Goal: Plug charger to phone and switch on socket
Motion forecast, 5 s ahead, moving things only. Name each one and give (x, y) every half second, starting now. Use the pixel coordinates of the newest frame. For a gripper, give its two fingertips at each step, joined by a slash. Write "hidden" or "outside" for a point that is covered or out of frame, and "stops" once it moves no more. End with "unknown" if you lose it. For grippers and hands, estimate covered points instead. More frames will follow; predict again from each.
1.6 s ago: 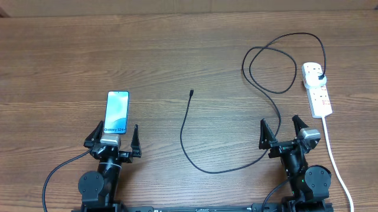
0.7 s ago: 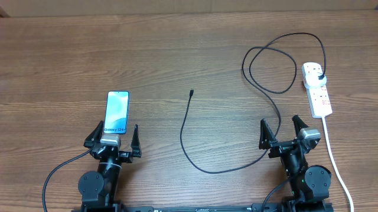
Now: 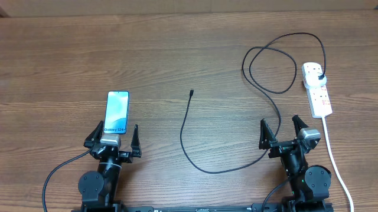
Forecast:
robot's left gripper: (104, 122)/(136, 126) (104, 122)/(136, 126) (104, 122)/(136, 126) (104, 123)/(135, 124) (98, 114)/(131, 116) (92, 91)/(127, 92) (100, 84)/(131, 83) (105, 95)/(130, 94) (108, 104)/(131, 103) (105, 107)/(130, 106) (105, 109)/(130, 108)

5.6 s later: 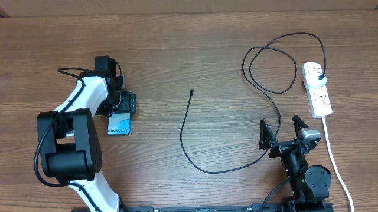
blue-screen smartphone: (120, 114) (121, 114) (136, 117) (137, 117) (137, 117) (138, 116) (145, 111) stops
robot's left gripper: (111, 113)/(133, 111) (112, 115)/(135, 109) (127, 114)/(152, 109) (127, 111)/(152, 114) (127, 117)/(151, 120) (130, 118)/(151, 117) (135, 116)/(155, 108) (134, 116)/(155, 109) (133, 115)/(157, 108) (129, 113)/(154, 108) (131, 114)/(153, 110)

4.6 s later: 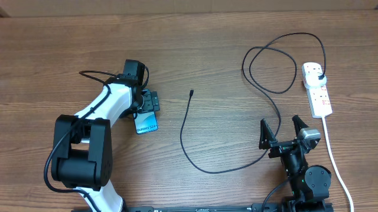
blue-screen smartphone: (144, 111) (143, 112) (142, 112) (143, 112) (143, 112) (143, 112) (147, 118) (156, 108) (165, 100) (178, 97) (191, 95)
robot's left gripper: (129, 114)/(153, 108) (131, 114)/(153, 110) (130, 114)/(155, 108) (131, 114)/(156, 108) (132, 116)/(153, 111) (133, 116)/(153, 111) (138, 119)/(157, 113) (141, 102)/(160, 96) (161, 101)/(178, 91) (180, 102)/(192, 86) (189, 99)/(197, 79)

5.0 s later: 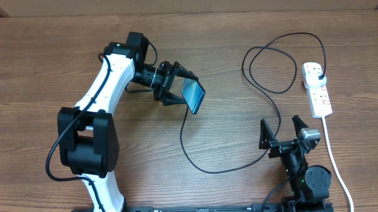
blue-screen smartphone: (191, 95) (183, 86) (174, 79) (166, 75) (165, 76) (163, 85) (163, 100) (167, 105) (166, 105) (170, 101) (175, 97)
robot's left gripper: (189, 99)/(197, 79) (184, 92)/(189, 69) (172, 84)/(174, 61) (165, 81)/(165, 58) (165, 82)/(165, 58) (162, 94)/(168, 73) (156, 106)/(169, 90) (159, 109)/(174, 95) (158, 109)/(174, 96) (161, 106)/(176, 92) (169, 103)/(181, 86)
robot's right gripper: (263, 121)/(293, 117) (263, 121)/(293, 117) (263, 121)/(293, 117) (263, 121)/(293, 117) (263, 121)/(293, 117) (263, 121)/(293, 117) (263, 121)/(293, 117) (261, 122)/(290, 117) (248, 129)/(271, 119) (246, 103)/(268, 101) (234, 89)/(250, 94)

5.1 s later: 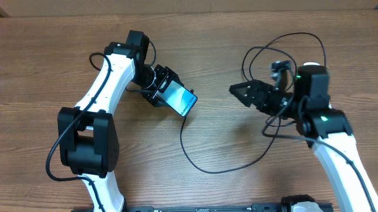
blue-screen smartphone: (175, 97) (178, 96) (181, 95) (182, 95) (182, 95) (182, 95) (182, 95) (182, 95) (182, 95) (191, 96) (208, 89)
robot's left gripper: (170, 103)/(181, 85) (173, 103)/(183, 84) (177, 102)/(186, 83) (178, 102)/(187, 83) (178, 102)/(187, 83) (178, 102)/(187, 83) (178, 102)/(187, 83) (178, 102)/(187, 83) (178, 103)/(187, 83) (175, 103)/(187, 80) (180, 87)/(194, 71)
robot's right gripper: (229, 90)/(245, 96) (203, 95)/(218, 102) (190, 97)/(204, 104) (187, 97)/(197, 101) (189, 98)/(195, 100) (189, 97)/(194, 99) (189, 97)/(193, 99) (190, 97)/(191, 98) (190, 97)/(190, 97) (193, 97)/(193, 97) (215, 92)/(215, 92)

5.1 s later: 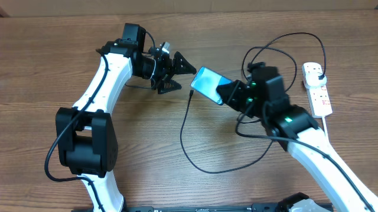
blue-screen smartphone: (213, 86) (226, 76) (217, 52) (216, 40) (213, 31) (209, 30) (205, 31) (202, 32) (202, 31) (201, 33) (198, 40)
robot's left gripper: (182, 86)/(195, 70) (194, 74)/(199, 61) (195, 73)/(198, 58) (194, 54)/(200, 36) (198, 42)/(203, 24) (200, 39)/(204, 25) (199, 35)/(202, 26) (199, 33)/(201, 27) (200, 31)/(201, 28) (201, 29)/(201, 29) (198, 37)/(198, 36)
robot's right gripper: (220, 89)/(220, 89) (234, 82)/(234, 82) (224, 61)/(224, 61) (218, 54)/(218, 54) (218, 45)/(218, 45) (210, 44)/(210, 44) (208, 44)/(208, 44) (207, 44)/(207, 44) (207, 43)/(207, 43) (203, 44)/(203, 49) (201, 54)/(202, 61)

